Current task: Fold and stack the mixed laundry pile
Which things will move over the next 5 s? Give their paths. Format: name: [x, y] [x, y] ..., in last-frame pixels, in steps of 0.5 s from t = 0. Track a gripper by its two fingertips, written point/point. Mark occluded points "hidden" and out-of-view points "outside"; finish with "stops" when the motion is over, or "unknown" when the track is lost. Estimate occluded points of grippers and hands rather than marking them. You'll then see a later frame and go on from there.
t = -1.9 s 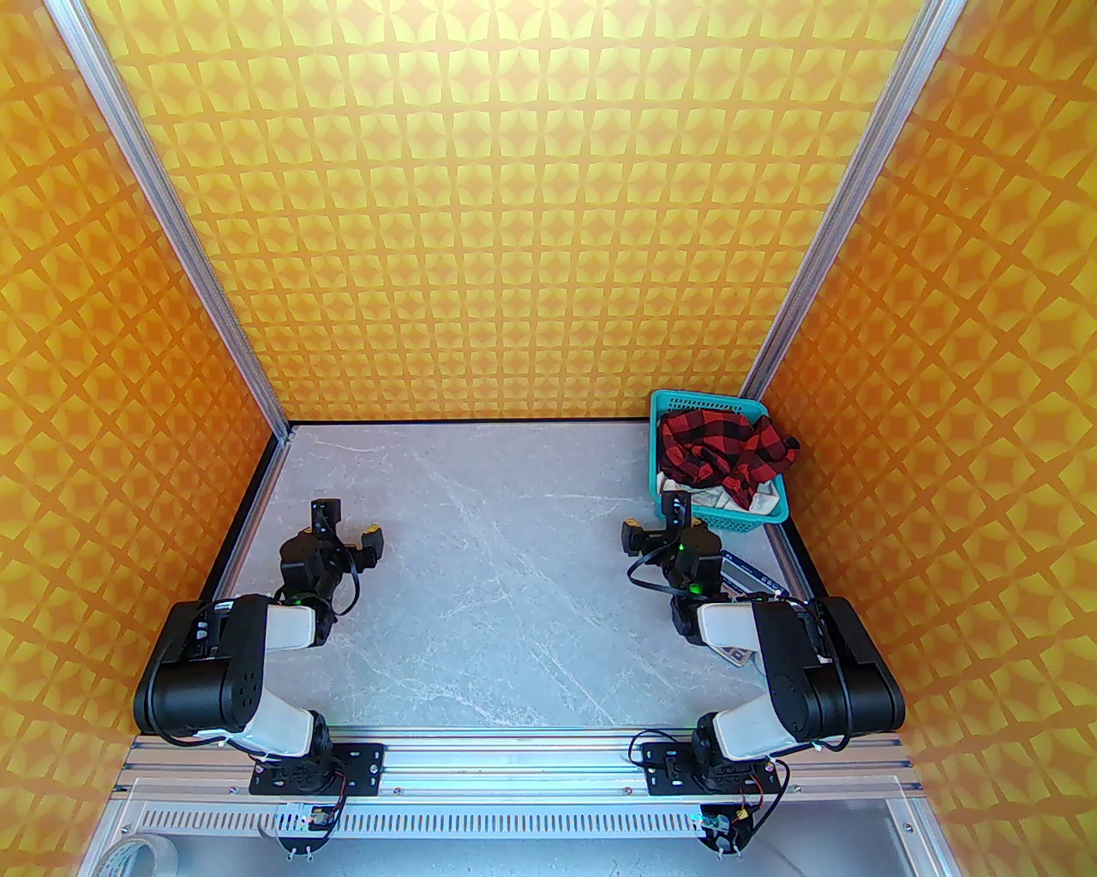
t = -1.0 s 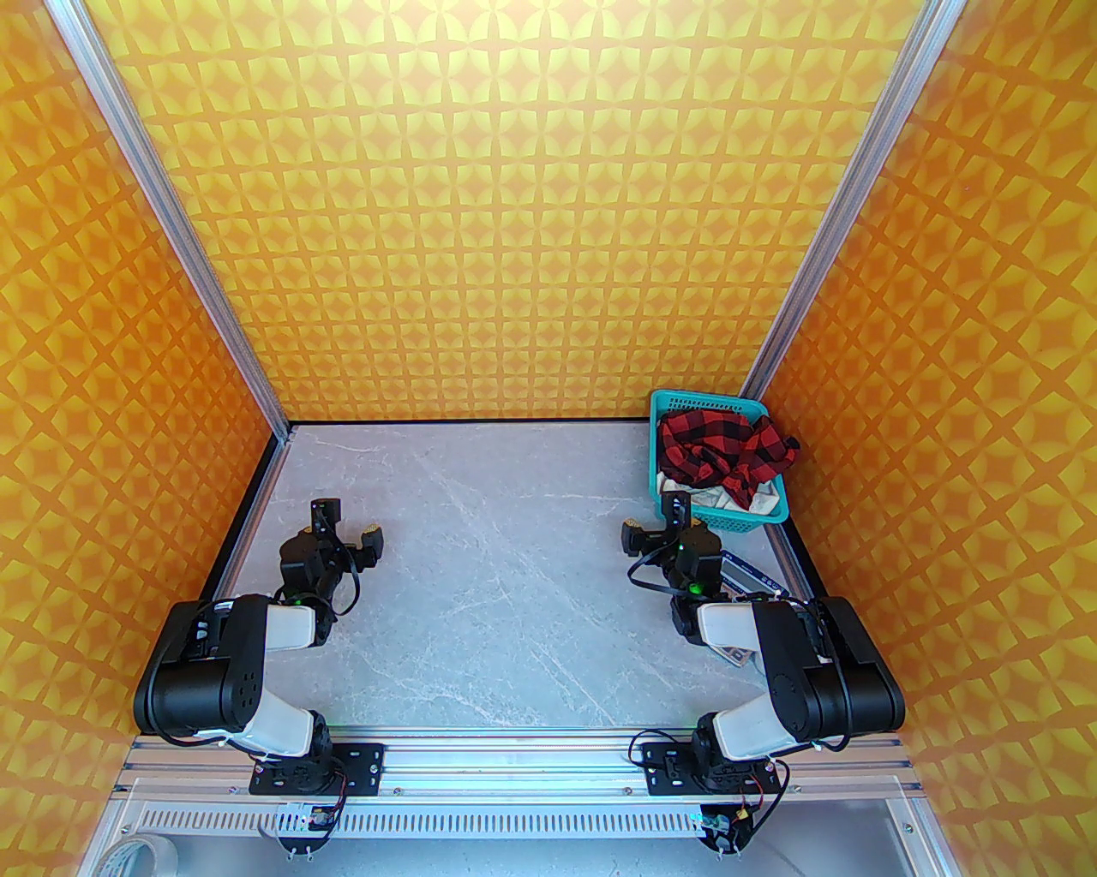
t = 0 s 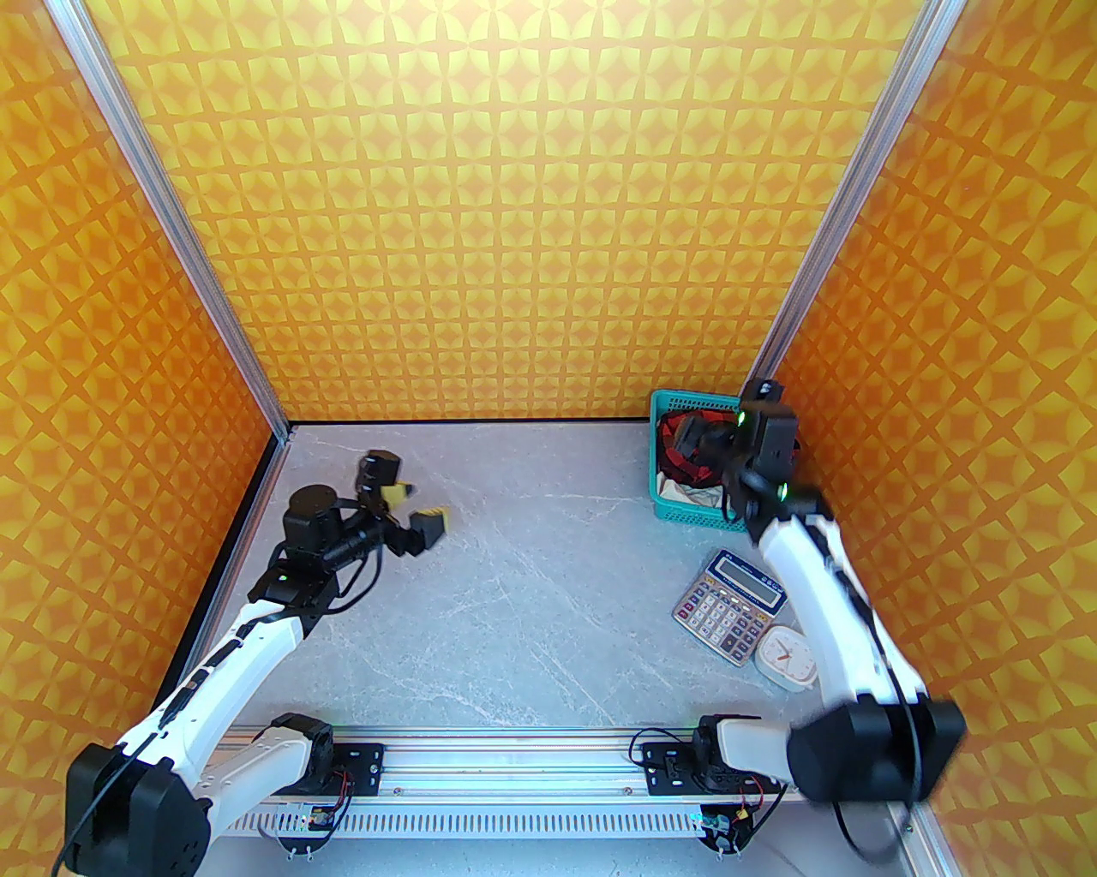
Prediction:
red and black plaid shirt: [723, 452] [720, 454] [669, 449] [619, 451] [546, 541] [521, 570] [519, 564] [508, 533] [497, 502] [491, 473] [502, 437]
left gripper: [447, 510]/[413, 488] [468, 534]/[444, 509] [469, 529]/[447, 506] [469, 525]/[448, 504] [462, 532]/[439, 513] [471, 536]/[449, 521] [470, 534]/[461, 523] [428, 490]/[421, 481] [387, 445]/[380, 438] [362, 405]/[355, 400] [391, 366]/[384, 360]
right gripper: [682, 428]/[727, 421] [668, 458]/[700, 448] [642, 442]/[661, 435] [613, 432]/[622, 426] [525, 487]/[545, 469] [563, 516]/[584, 499] [568, 541]/[578, 529] [606, 494]/[615, 484] [644, 447]/[652, 439] [667, 413]/[674, 406] [641, 416]/[649, 408]

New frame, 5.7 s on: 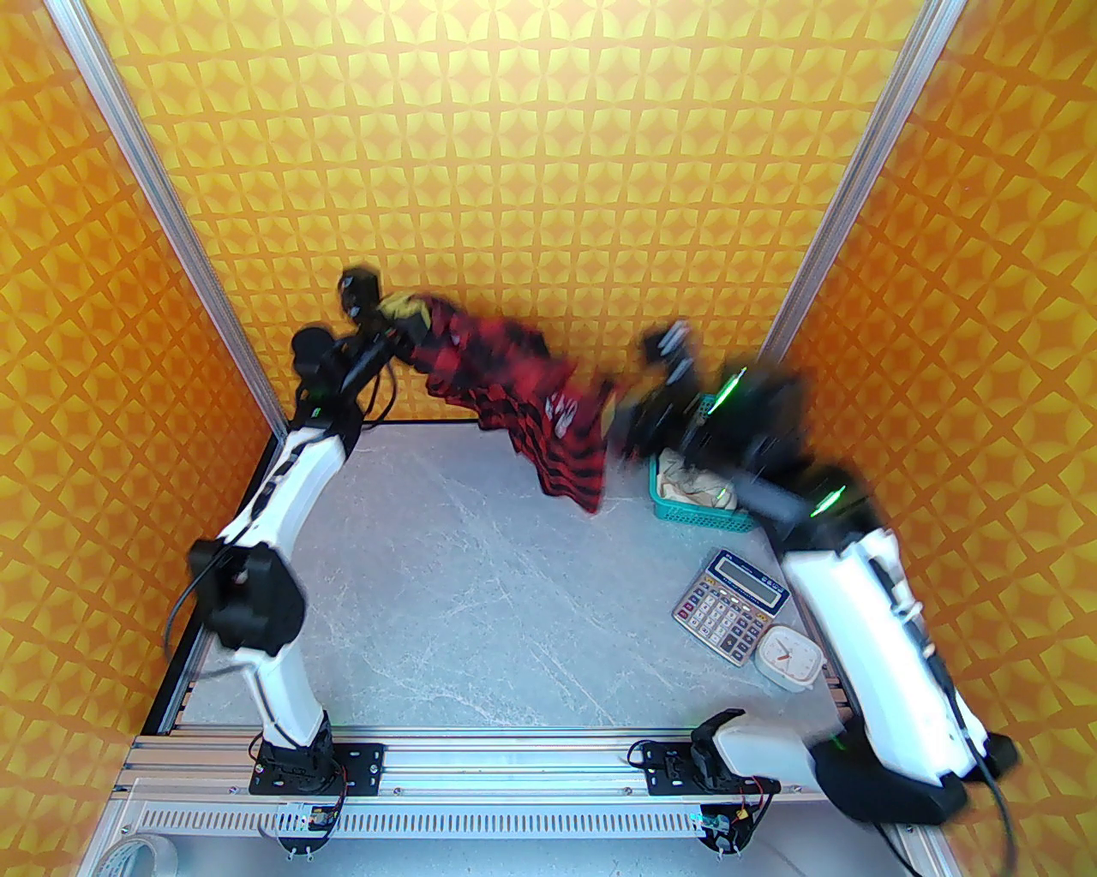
red and black plaid shirt: [518, 391] [504, 504] [497, 522] [494, 523] [488, 527] [487, 533] [487, 534] [488, 538] stops
left gripper: [428, 313]/[422, 307] [423, 449]/[384, 431] [439, 507]/[417, 490] [439, 504]/[433, 496] [433, 466]/[420, 456] [418, 494]/[391, 479] [389, 573]/[365, 560] [377, 581]/[361, 571] [366, 589]/[357, 582] [376, 567]/[370, 560] [401, 525]/[394, 517]
right gripper: [607, 420]/[615, 411] [515, 583]/[526, 570] [547, 534]/[563, 518] [528, 570]/[535, 561] [504, 598]/[515, 585] [571, 579]/[590, 560] [608, 593]/[623, 576] [620, 603]/[632, 590] [633, 613]/[641, 603] [623, 602]/[630, 593] [599, 577]/[606, 569]

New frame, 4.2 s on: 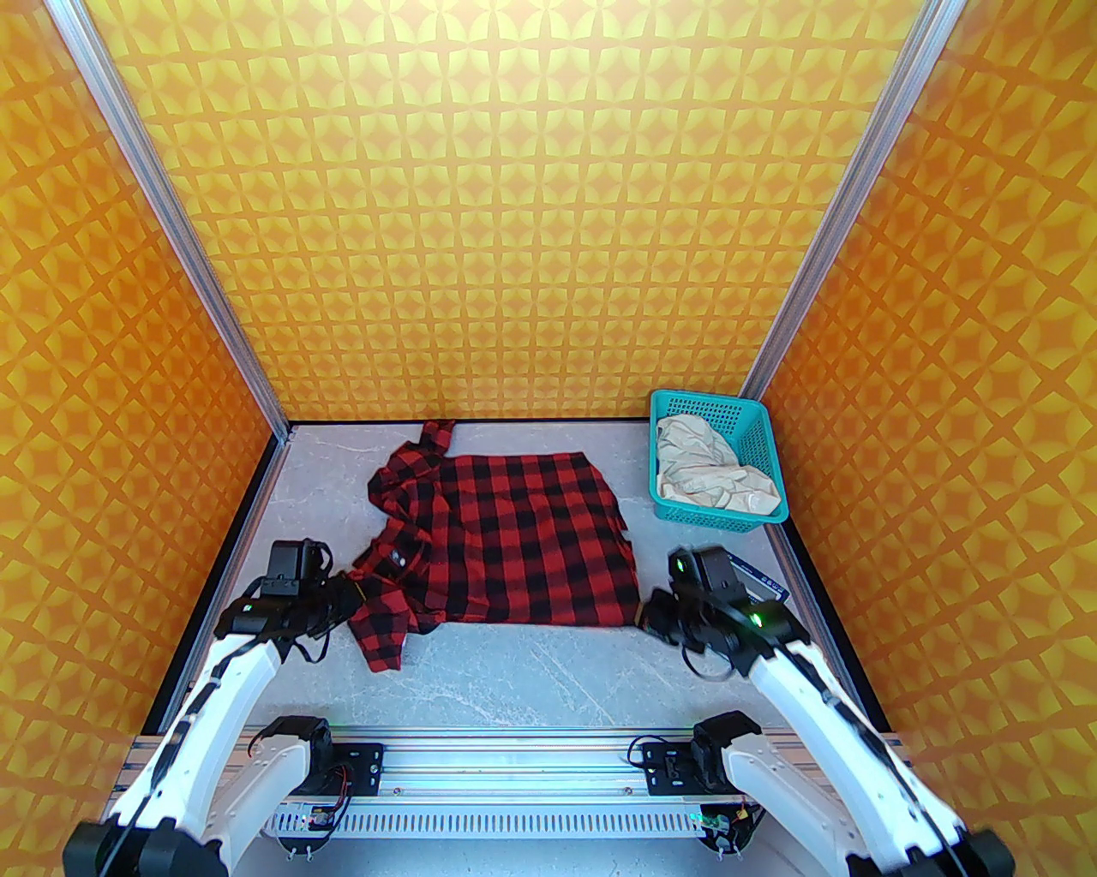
red and black plaid shirt: [490, 543] [490, 544] [489, 545] [488, 546] [487, 534] [487, 537] [487, 549] [487, 562] [487, 575] stops
left gripper: [362, 593]/[355, 586] [386, 550]/[379, 543] [411, 508]/[404, 500] [435, 466]/[428, 457] [428, 472]/[416, 461] [417, 538]/[399, 521] [401, 597]/[394, 589] [409, 578]/[402, 570] [417, 559]/[410, 551] [424, 532]/[417, 523] [429, 490]/[422, 483]
right gripper: [638, 617]/[644, 608] [614, 592]/[620, 584] [590, 568]/[597, 559] [566, 543]/[573, 534] [574, 549]/[583, 538] [585, 590]/[597, 575] [594, 613]/[601, 604] [583, 594]/[590, 585] [572, 575]/[579, 566] [566, 548]/[573, 540] [568, 510]/[575, 502]

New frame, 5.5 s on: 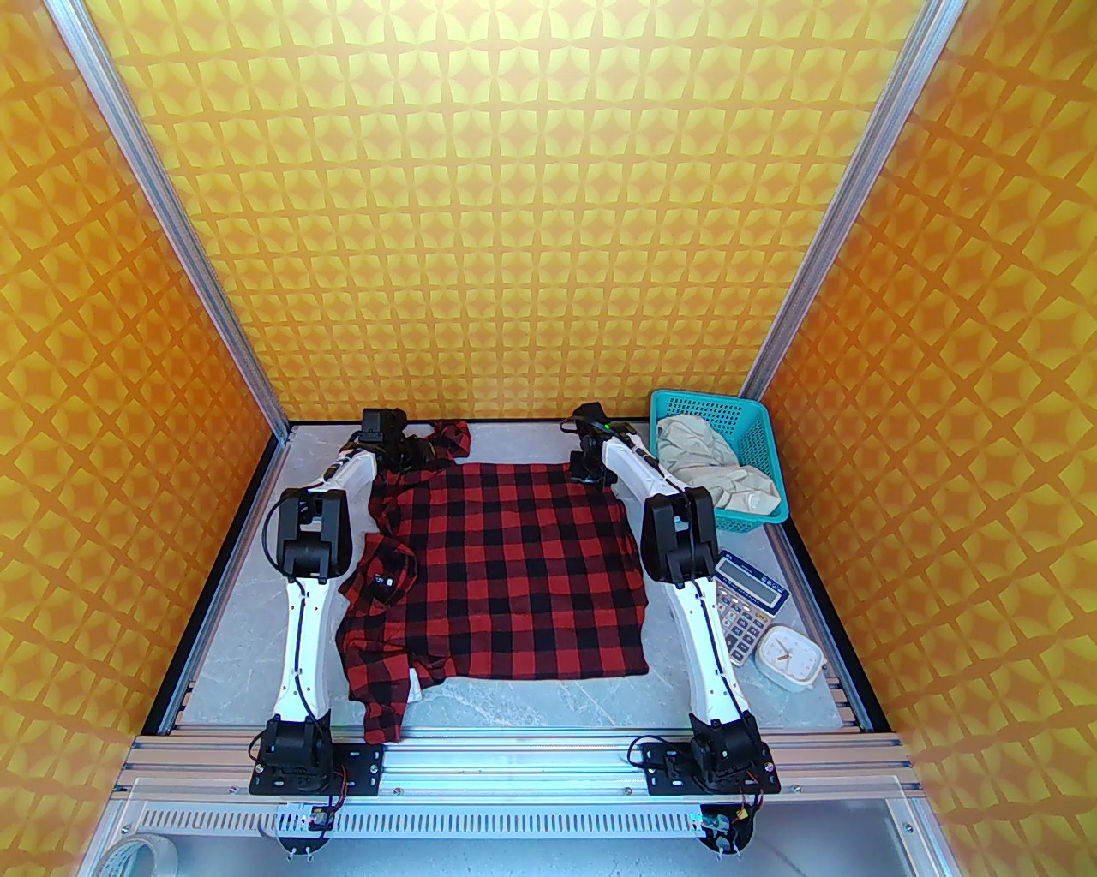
red and black plaid shirt: [487, 575] [486, 572] [485, 570] [484, 564] [482, 552] [482, 546] [482, 532] [480, 516] stops
left gripper: [434, 449]/[427, 442] [424, 432]/[404, 426] [424, 454]/[400, 445] [433, 497]/[418, 485] [428, 484]/[417, 476] [417, 479]/[397, 468] [422, 497]/[412, 489] [419, 480]/[401, 466] [416, 545]/[402, 532] [411, 610]/[403, 601] [401, 582]/[392, 573]
right gripper: [569, 471]/[576, 464] [578, 473]/[588, 464] [588, 509]/[598, 496] [585, 543]/[593, 530] [575, 518]/[584, 508] [584, 520]/[599, 506] [585, 539]/[593, 529] [580, 532]/[593, 519] [584, 554]/[597, 540] [590, 579]/[602, 564] [591, 578]/[603, 563]

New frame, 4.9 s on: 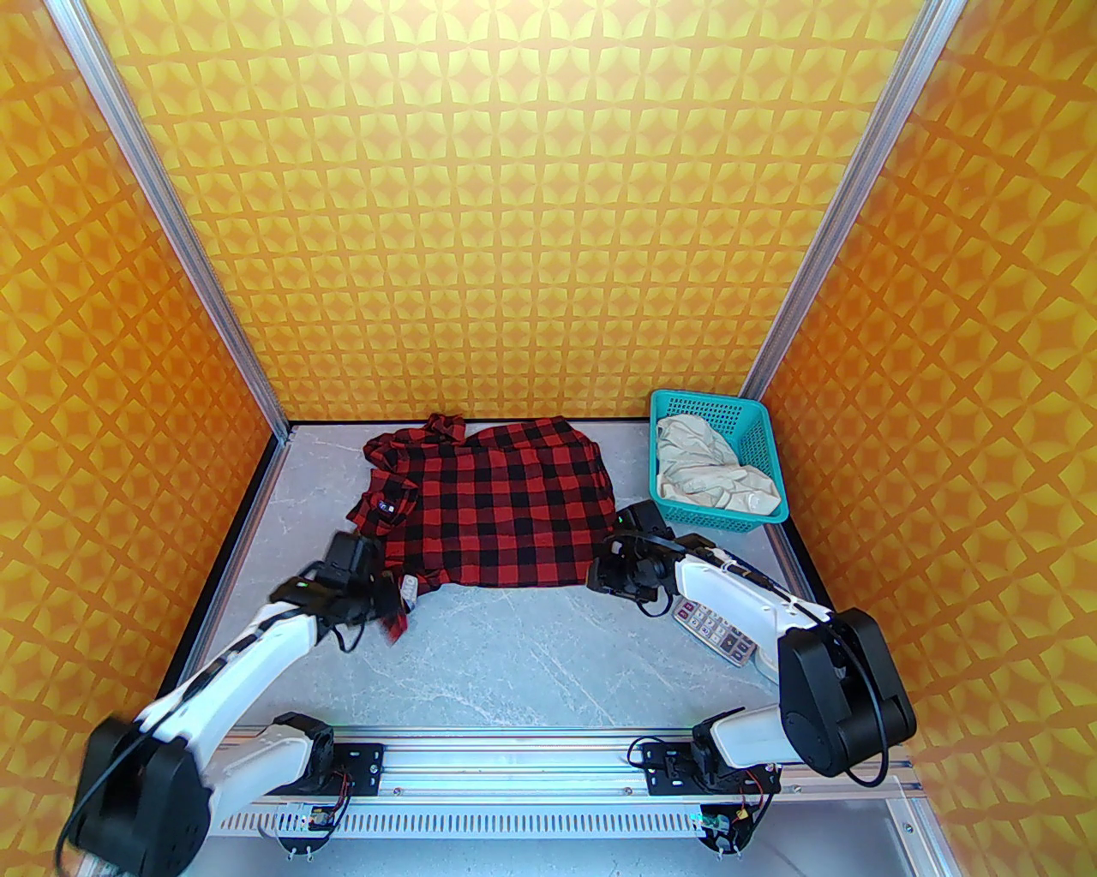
left gripper: [398, 593]/[391, 584] [413, 538]/[399, 527] [429, 483]/[407, 471] [425, 476]/[398, 461] [396, 523]/[373, 508] [397, 512]/[378, 497] [393, 512]/[381, 500] [387, 510]/[380, 501] [381, 512]/[370, 501] [391, 517]/[372, 501] [394, 509]/[378, 495]
right gripper: [590, 579]/[602, 564] [596, 572]/[610, 558] [602, 564]/[617, 553] [603, 561]/[626, 565] [600, 565]/[631, 594] [605, 569]/[623, 584] [603, 556]/[618, 568] [604, 544]/[615, 554] [606, 531]/[616, 539] stops

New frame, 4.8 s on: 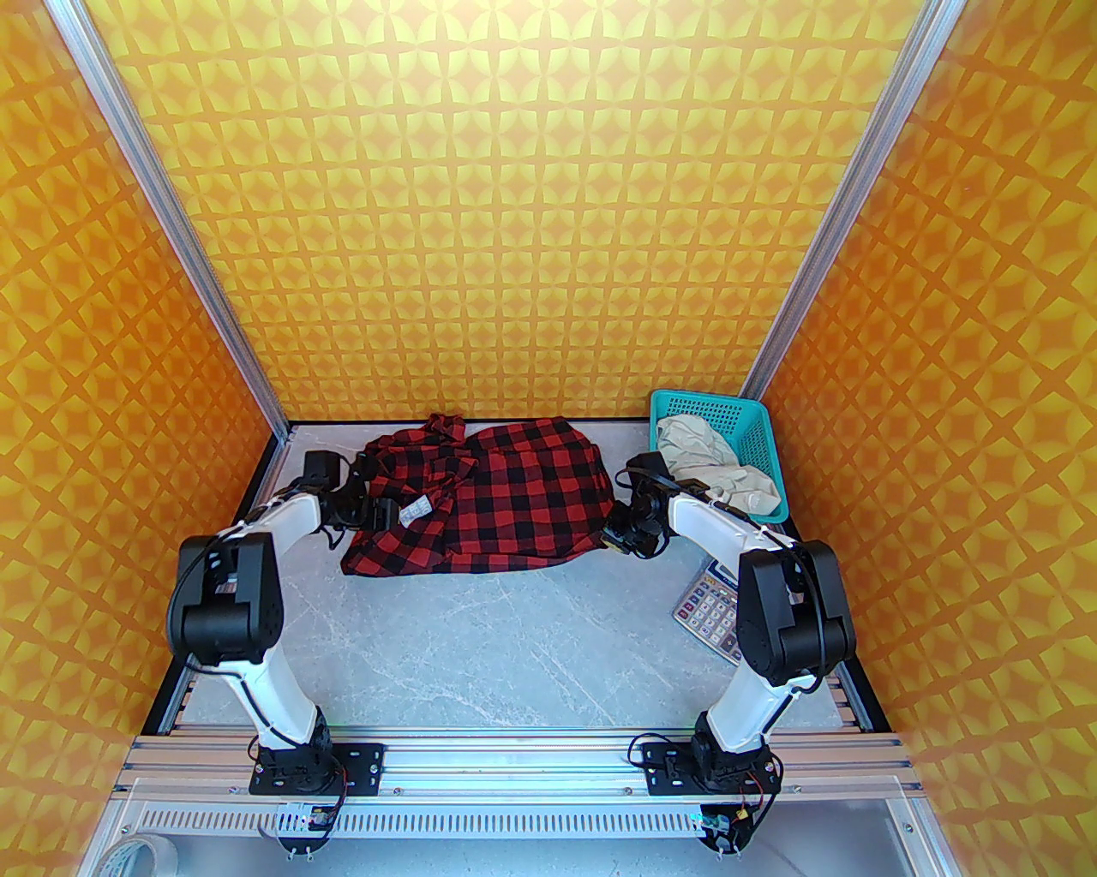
left gripper: [398, 510]/[379, 495] [388, 506]/[376, 494] [379, 501]/[373, 493] [374, 505]/[363, 497] [371, 511]/[352, 501] [367, 517]/[341, 505] [377, 519]/[365, 505] [377, 504]/[372, 494] [380, 492]/[373, 485] [370, 502]/[361, 492] [356, 517]/[346, 503]
right gripper: [602, 540]/[614, 548] [598, 524]/[610, 534] [594, 508]/[606, 520] [592, 510]/[604, 520] [590, 515]/[603, 524] [588, 521]/[602, 528] [589, 519]/[602, 526] [595, 520]/[606, 527] [601, 522]/[611, 529] [603, 532]/[616, 540] [604, 543]/[620, 554]

